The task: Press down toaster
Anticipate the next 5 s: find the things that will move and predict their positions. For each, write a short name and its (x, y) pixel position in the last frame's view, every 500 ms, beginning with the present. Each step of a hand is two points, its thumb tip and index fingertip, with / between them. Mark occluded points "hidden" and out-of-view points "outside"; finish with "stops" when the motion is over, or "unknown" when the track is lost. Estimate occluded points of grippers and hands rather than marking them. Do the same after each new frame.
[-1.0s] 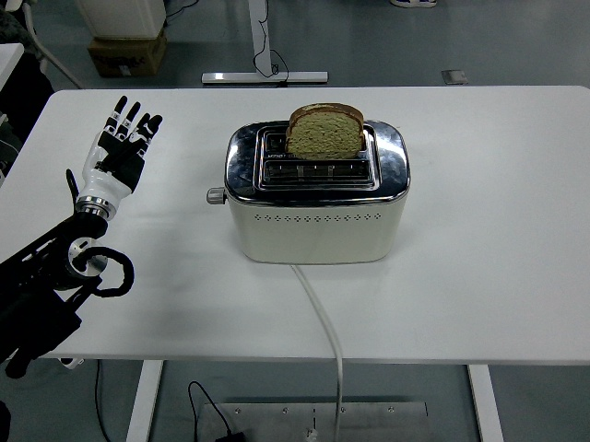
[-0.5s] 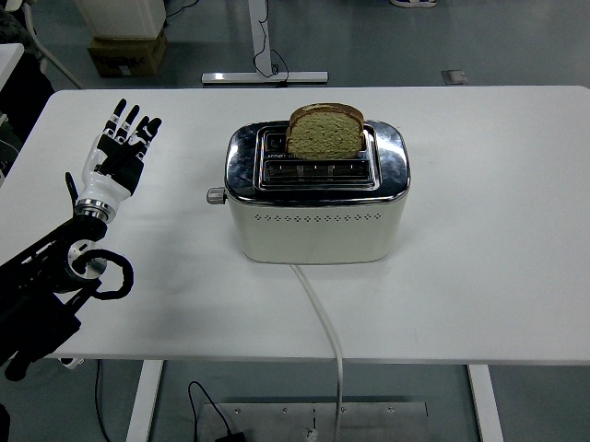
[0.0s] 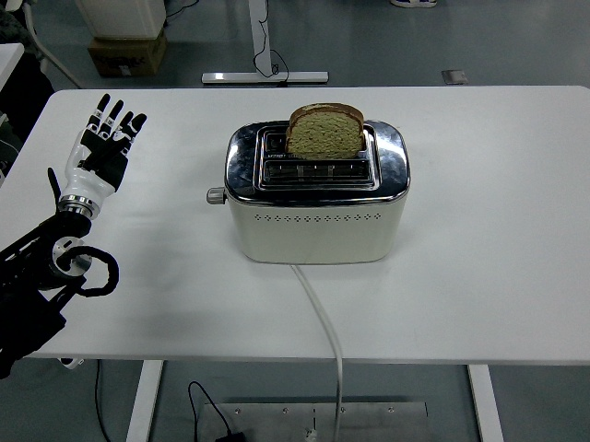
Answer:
black and white robot hand: (144, 115)/(132, 112) (144, 115)/(137, 109) (138, 120)/(127, 112) (135, 139)/(125, 113) (157, 204)/(157, 152) (162, 250)/(177, 177) (162, 264)/(190, 184) (167, 270)/(198, 191) (175, 273)/(207, 193) (181, 276)/(214, 196) (185, 283)/(218, 202)

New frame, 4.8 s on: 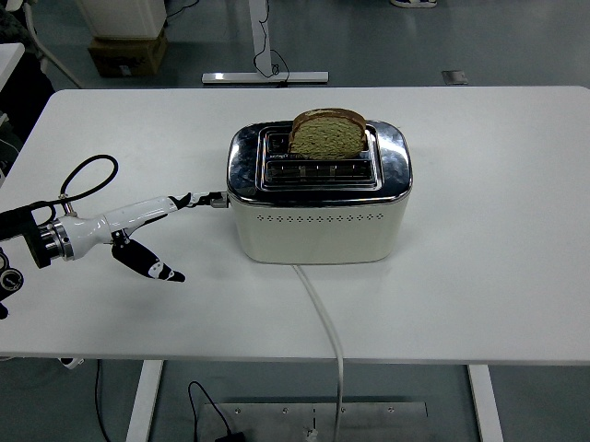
silver toaster lever: (219, 200) (221, 207) (223, 214) (224, 219) (222, 211) (218, 197) stops
slice of bread: (327, 142) (327, 150) (327, 156) (327, 161) (324, 152) (320, 135) stops
black and white robot hand: (184, 279)/(218, 198) (185, 287)/(218, 207) (189, 293)/(219, 215) (190, 296)/(218, 219) (186, 295)/(211, 220) (181, 277)/(194, 207) (173, 223)/(165, 167) (151, 160)/(133, 128) (133, 119)/(116, 109) (146, 111)/(126, 104) (166, 112)/(148, 107)

